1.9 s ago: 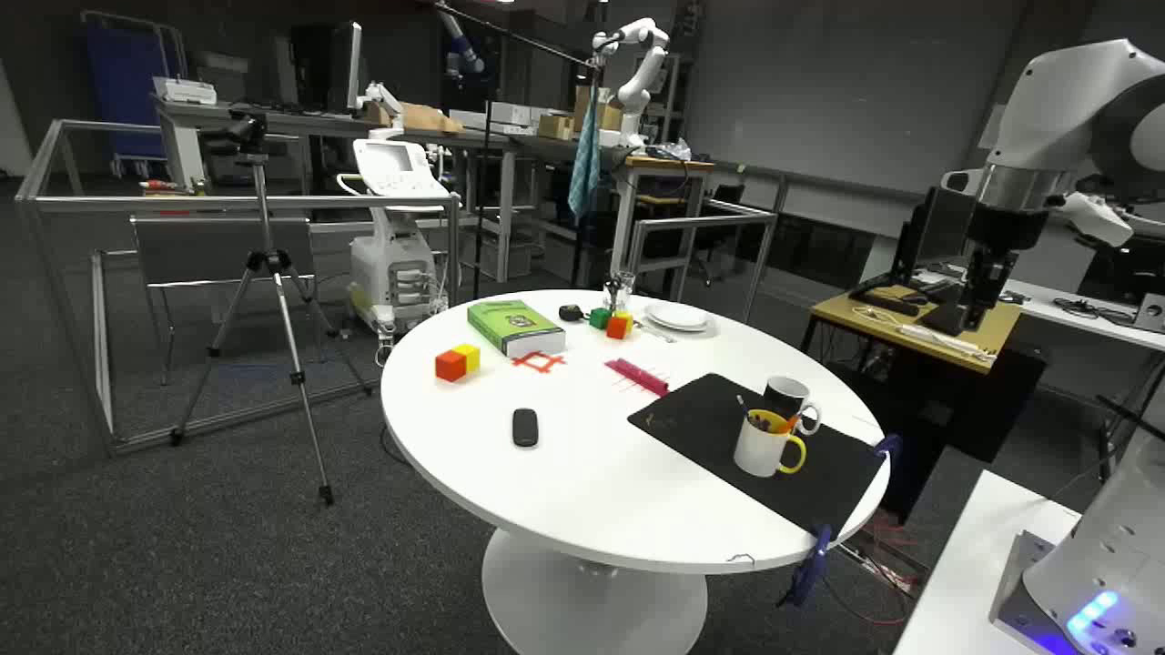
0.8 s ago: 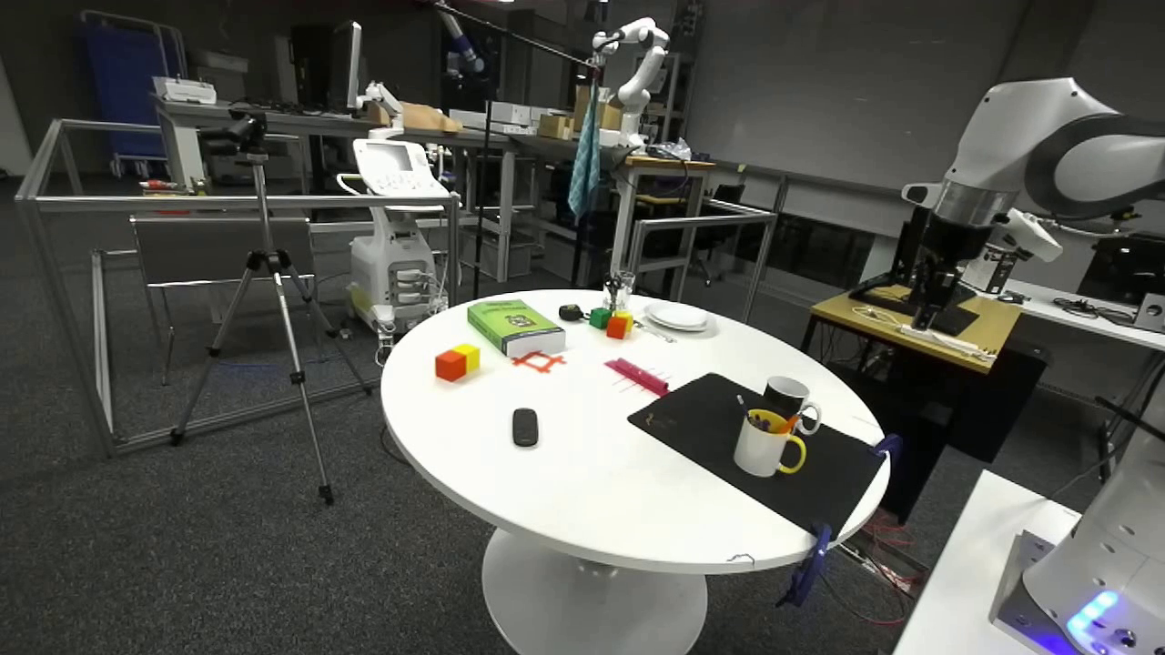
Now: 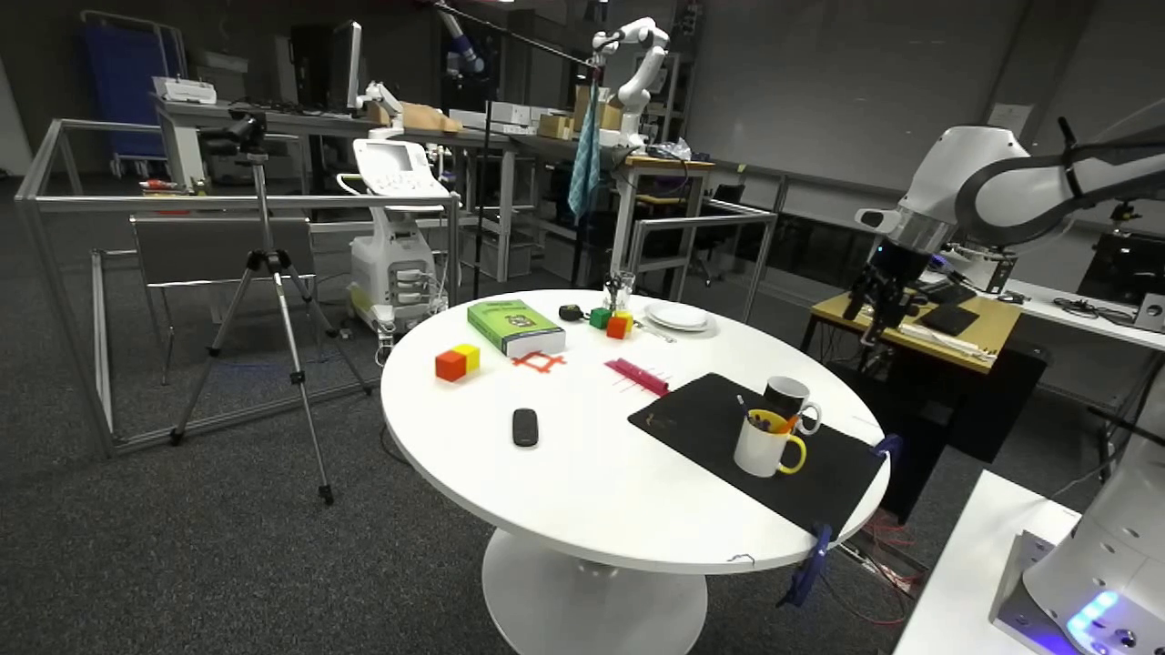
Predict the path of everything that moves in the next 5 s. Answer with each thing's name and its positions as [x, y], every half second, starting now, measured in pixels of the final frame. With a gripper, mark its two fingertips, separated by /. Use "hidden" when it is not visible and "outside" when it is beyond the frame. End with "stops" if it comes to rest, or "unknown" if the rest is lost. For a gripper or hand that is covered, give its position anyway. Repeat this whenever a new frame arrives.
gripper: [846, 319]/[864, 342] [839, 330]/[860, 351] [821, 320]/[840, 343] [800, 331]/[826, 354] [787, 353]/[817, 377] [765, 359]/[788, 385] [754, 369]/[776, 394] [749, 366]/[770, 392] [743, 375]/[767, 402] [742, 381]/[764, 408] [734, 385]/[753, 411]

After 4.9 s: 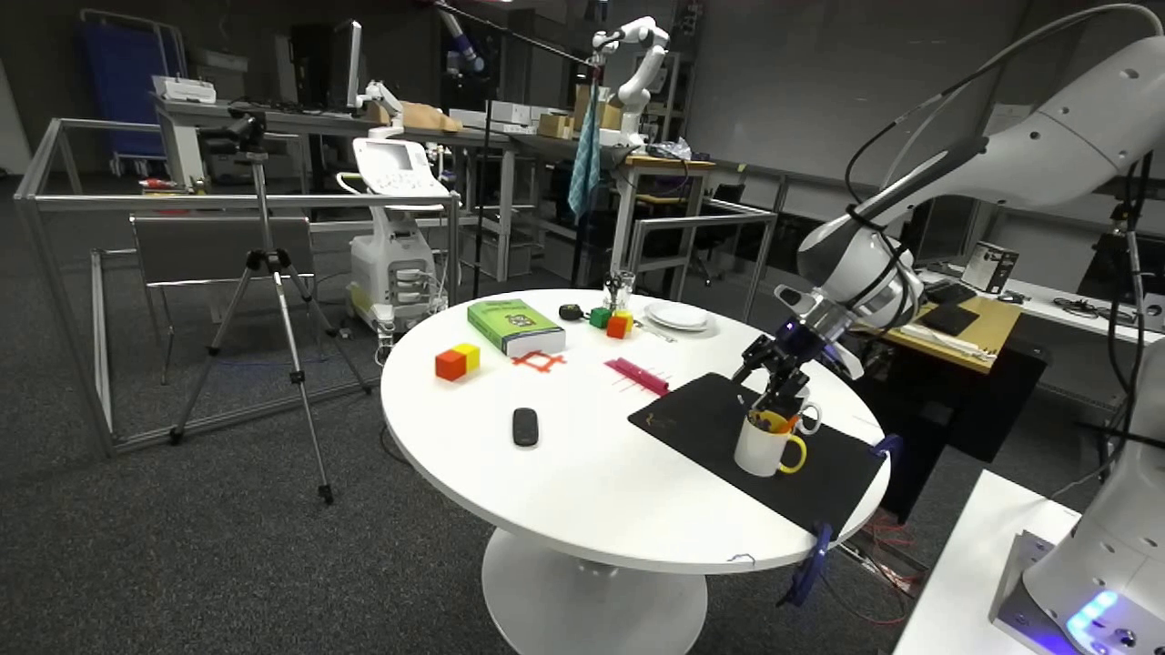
dark blue pen: [752, 429] [752, 429] [751, 427] [749, 420] [745, 384] [746, 342] [778, 321] [805, 308] [810, 310] [810, 316] [807, 331]
gripper: [736, 384]/[755, 410] [725, 393]/[741, 415] [725, 404]/[728, 409] [723, 399]/[724, 400] [718, 365]/[719, 367] [724, 316]/[725, 318] [758, 291]/[759, 292] [788, 278]/[788, 280] [799, 281]/[799, 282] [795, 289]/[795, 289] [794, 298]/[795, 299]

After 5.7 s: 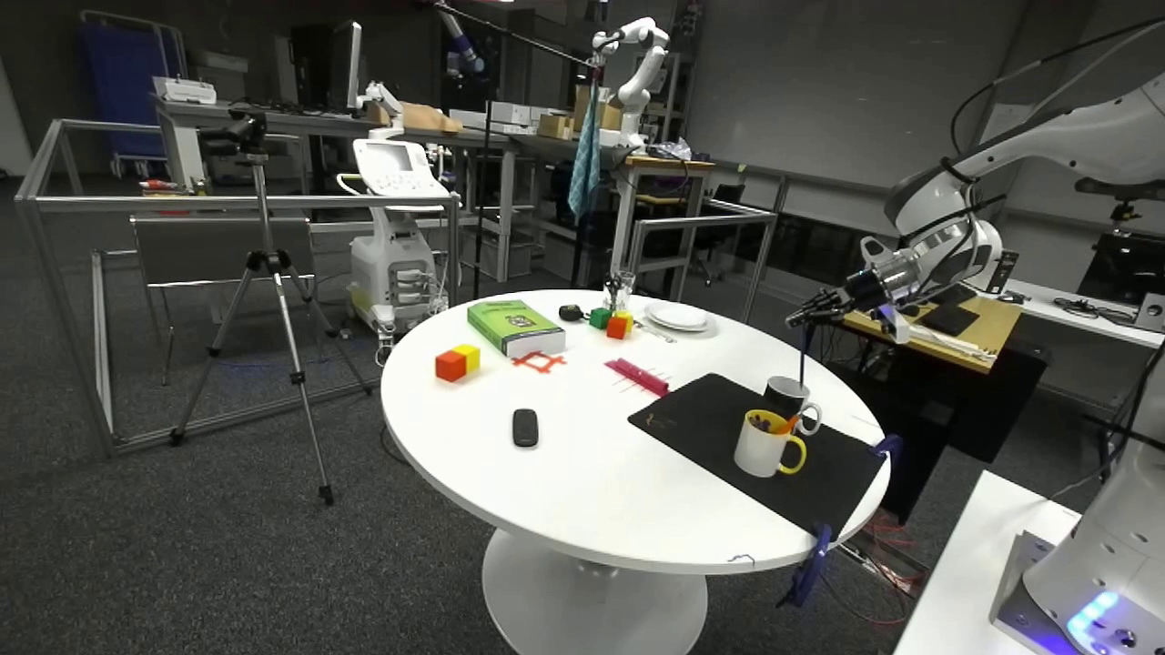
dark blue pen: [803, 353] [800, 367] [794, 380] [784, 386] stops
gripper: [787, 325]/[788, 326] [786, 343]/[787, 344] [781, 355]/[782, 356] [766, 364]/[768, 366] [761, 360]/[771, 374] [762, 341]/[777, 362] [756, 350]/[777, 374] [756, 366]/[784, 391] [765, 369]/[786, 394] [775, 391]/[796, 416] [787, 393]/[799, 419]

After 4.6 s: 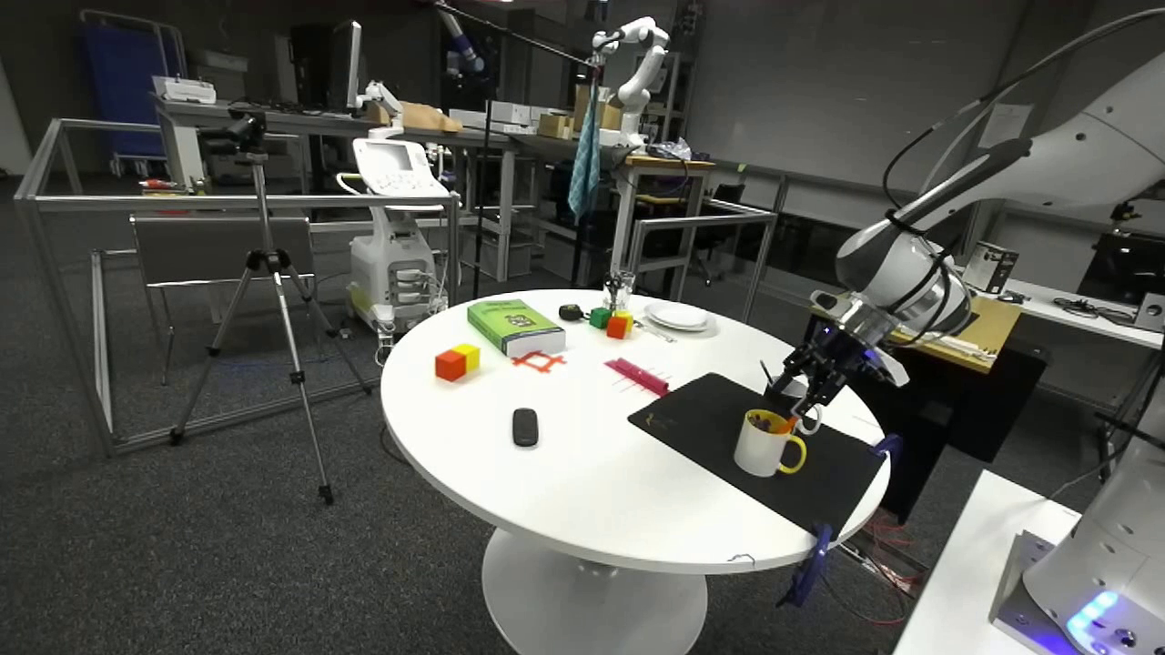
orange pen: [772, 438] [772, 438] [772, 438] [772, 438] [772, 438] [775, 433] [795, 402] [816, 372] [837, 344] [857, 337] [845, 354]
gripper: [776, 391]/[794, 415] [790, 398]/[802, 425] [791, 402]/[801, 429] [789, 398]/[796, 421] [793, 411]/[796, 418] [799, 413]/[800, 415] [805, 388]/[806, 390] [829, 344]/[830, 346] [866, 318]/[867, 319] [884, 315]/[885, 317] [867, 335]/[867, 336]

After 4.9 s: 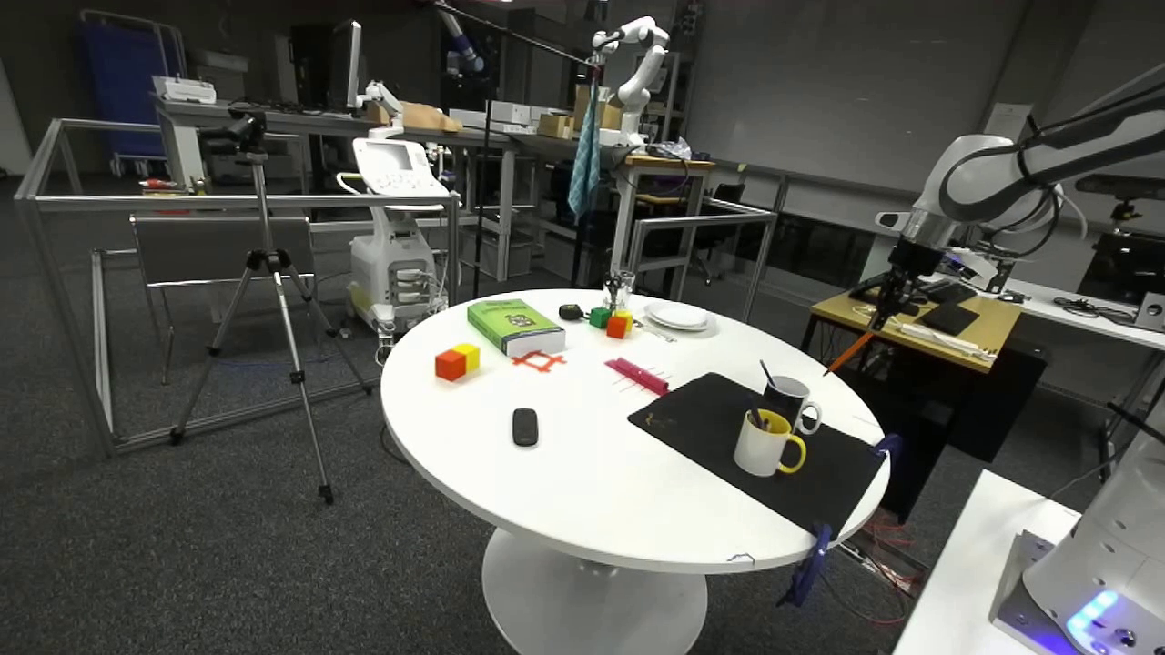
orange pen: [850, 351] [830, 361] [802, 369] [786, 381] [785, 395] stops
gripper: [872, 330]/[873, 331] [849, 340]/[850, 341] [823, 348]/[823, 349] [804, 361]/[805, 362] [801, 380]/[802, 382] [798, 372]/[802, 385] [780, 349]/[789, 369] [765, 339]/[775, 362] [765, 342]/[765, 364] [768, 351]/[761, 366] [770, 361]/[763, 376]

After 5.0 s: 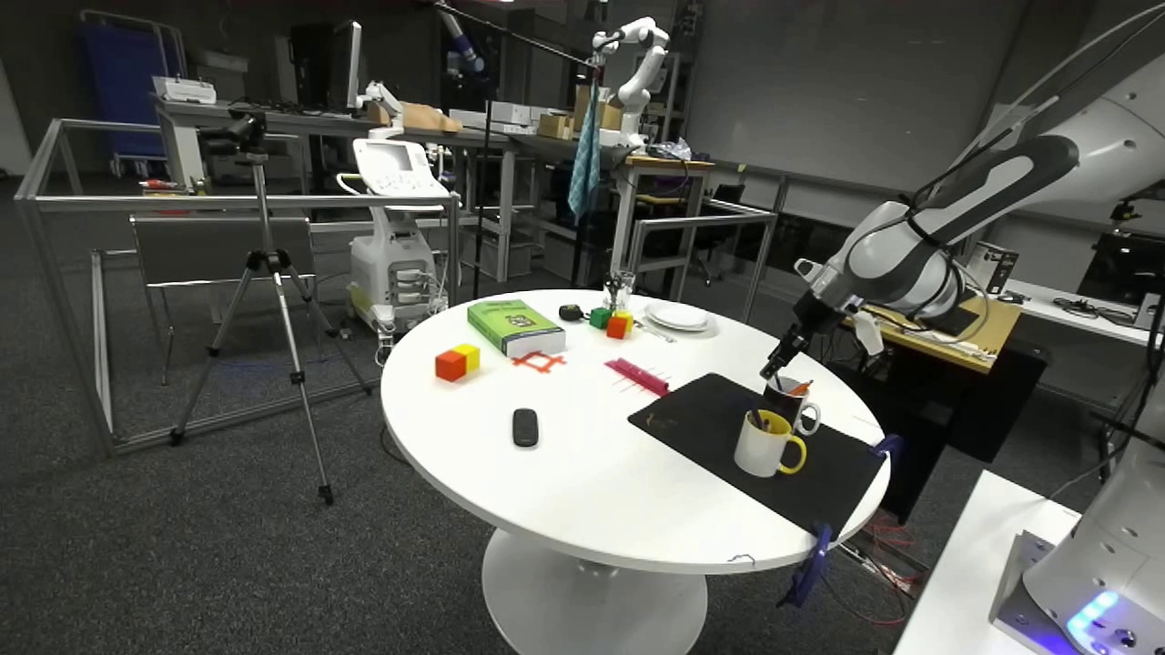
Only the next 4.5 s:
gripper: [770, 361]/[763, 376] [773, 365]/[761, 379] [772, 371]/[757, 387] [770, 376]/[756, 392] [768, 388]/[755, 405] [758, 388]/[745, 406] [749, 392]/[740, 406] stops

